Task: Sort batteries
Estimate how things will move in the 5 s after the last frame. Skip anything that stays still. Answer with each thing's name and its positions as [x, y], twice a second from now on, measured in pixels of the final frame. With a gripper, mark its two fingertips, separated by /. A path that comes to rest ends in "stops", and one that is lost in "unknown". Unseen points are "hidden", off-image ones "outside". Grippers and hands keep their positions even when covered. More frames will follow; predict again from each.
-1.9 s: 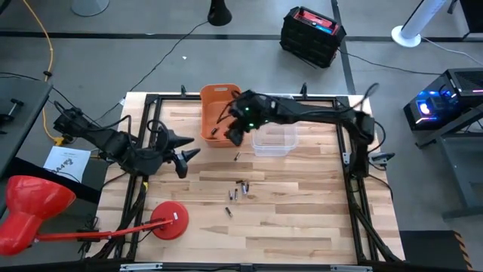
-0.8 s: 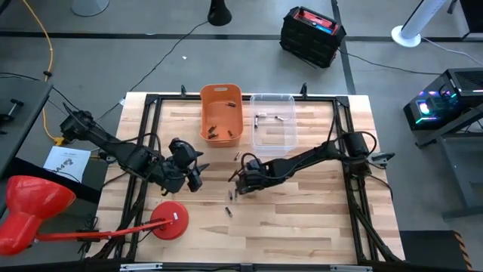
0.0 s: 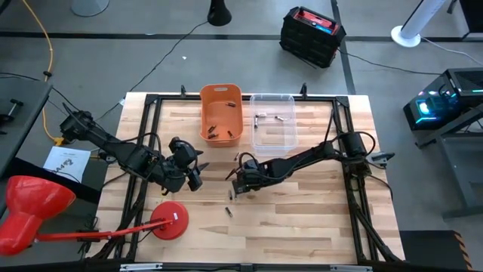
clear plastic bin: [273, 125] [273, 125] [273, 125] [273, 125] [273, 125] [274, 122] [275, 119] [277, 115] stops
black battery: hidden hidden [239, 181] [239, 181] [239, 181] hidden hidden hidden hidden [215, 138] [215, 138]
robot's left gripper: [204, 153]/[209, 163] [204, 151]/[210, 161] [205, 151]/[210, 161] [210, 152]/[215, 162] [210, 150]/[216, 160] [211, 149]/[216, 158] [211, 150]/[217, 158] [210, 149]/[217, 157] [210, 149]/[217, 157] [212, 152]/[218, 160] [227, 191]/[233, 198]
robot's right gripper: [242, 186]/[248, 185] [251, 188]/[252, 187] [244, 165]/[244, 165] [229, 122]/[230, 122] [224, 147]/[227, 143] [241, 182]/[242, 174] [244, 184]/[244, 178] [236, 163]/[236, 162] [228, 129]/[229, 127] [228, 148]/[231, 141] [251, 149]/[253, 141]

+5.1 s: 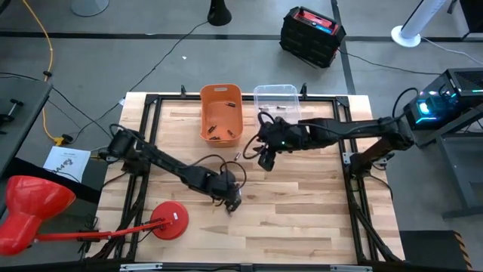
silver battery: [239, 190] hidden [244, 188] [256, 185] hidden hidden hidden hidden hidden [287, 129] [287, 129]
grey-blue battery: hidden hidden [239, 187] [251, 183] hidden hidden hidden [286, 171] [286, 171] hidden hidden
robot's left gripper: [228, 193]/[234, 200] [225, 190]/[231, 194] [222, 184]/[222, 185] [237, 159]/[237, 159] [233, 179]/[233, 179] [233, 180]/[233, 180] [232, 180]/[232, 180] [233, 181]/[233, 181] [220, 157]/[220, 157] [219, 160]/[219, 160] [219, 167]/[219, 167]
robot's right gripper: [253, 148]/[256, 141] [256, 154]/[259, 146] [256, 153]/[259, 146] [267, 140]/[271, 133] [279, 171]/[284, 167] [285, 175]/[290, 172] [286, 159]/[288, 158] [281, 118]/[286, 116] [277, 153]/[284, 148] [283, 171]/[291, 165] [279, 170]/[286, 164]

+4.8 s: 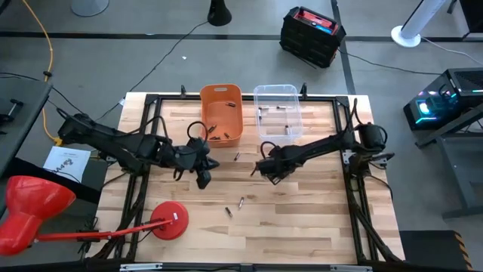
robot's left gripper: [219, 165]/[219, 165] [218, 170]/[218, 170] [219, 168]/[219, 168] [219, 166]/[219, 166] [219, 167]/[219, 167] [218, 166]/[218, 166] [221, 172]/[221, 172] stops
robot's right gripper: [283, 169]/[290, 164] [283, 175]/[290, 170] [283, 176]/[287, 174] [270, 139]/[271, 138] [275, 119]/[280, 116] [241, 149]/[246, 145] [234, 159]/[234, 159] [236, 157]/[236, 157] [237, 153]/[237, 153] [241, 169]/[241, 169] [243, 161]/[243, 161]

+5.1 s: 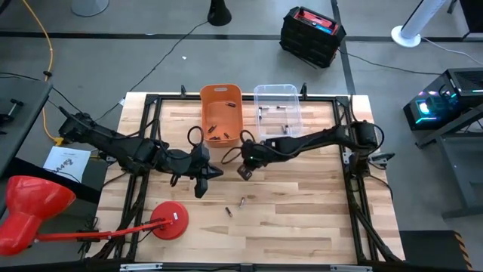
silver battery: [241, 202] [241, 202] [241, 202] [241, 202] [241, 202] [241, 202] [241, 202] [241, 202] hidden [282, 190] hidden
robot's left gripper: [223, 173]/[223, 173] [224, 173]/[224, 173] [224, 172]/[224, 172] [224, 172]/[224, 172] [224, 172]/[224, 172] [224, 172]/[224, 172] [218, 179]/[218, 179] [219, 195]/[219, 195] [221, 195]/[221, 195] [222, 192]/[222, 192] [225, 189]/[225, 189]
robot's right gripper: [243, 163]/[243, 163] [245, 161]/[249, 155] [247, 165]/[250, 159] [249, 171]/[250, 170] [275, 120]/[276, 119] [266, 132]/[271, 128] [250, 192]/[248, 184] [243, 205]/[239, 199] [246, 206]/[241, 201] [249, 197]/[248, 193] [301, 183]/[304, 177]

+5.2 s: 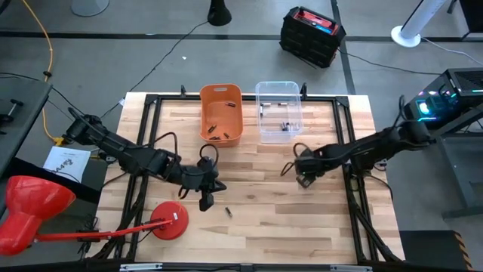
robot's left gripper: [226, 188]/[226, 188] [227, 189]/[227, 189] [227, 188]/[227, 188] [227, 188]/[227, 188] [221, 184]/[222, 185] [220, 206]/[217, 216] [229, 206]/[222, 213] [229, 211]/[226, 215] [231, 196]/[231, 196] [223, 132]/[223, 132] [224, 125]/[227, 132]
robot's right gripper: [307, 177]/[312, 173] [308, 174]/[313, 171] [287, 165]/[287, 164] [283, 106]/[284, 105] [277, 114]/[285, 110] [267, 124]/[273, 118] [278, 118]/[280, 112] [285, 114]/[288, 109] [285, 119]/[287, 113] stops

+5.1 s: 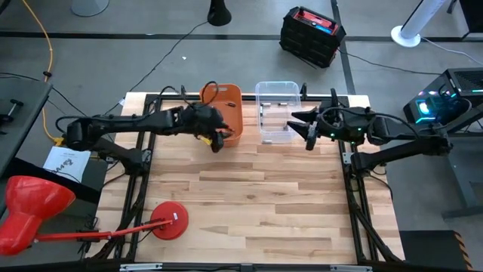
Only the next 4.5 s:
black and copper battery: hidden [232, 123] [231, 126] [230, 130] [228, 135] stops
robot's left gripper: [228, 127]/[231, 135] [222, 147]/[222, 152] [201, 151]/[201, 151] [201, 152]/[201, 152] [201, 152]/[201, 152] [201, 152]/[201, 152] [200, 152]/[200, 152] [192, 154]/[192, 154] [189, 150]/[189, 150] [189, 150]/[189, 150]
robot's right gripper: [286, 122]/[290, 114] [293, 130]/[293, 125] [300, 138]/[300, 138] [300, 160]/[300, 160] [304, 153]/[304, 153] [296, 159]/[296, 159] [299, 160]/[299, 160] [304, 151]/[304, 151] stops

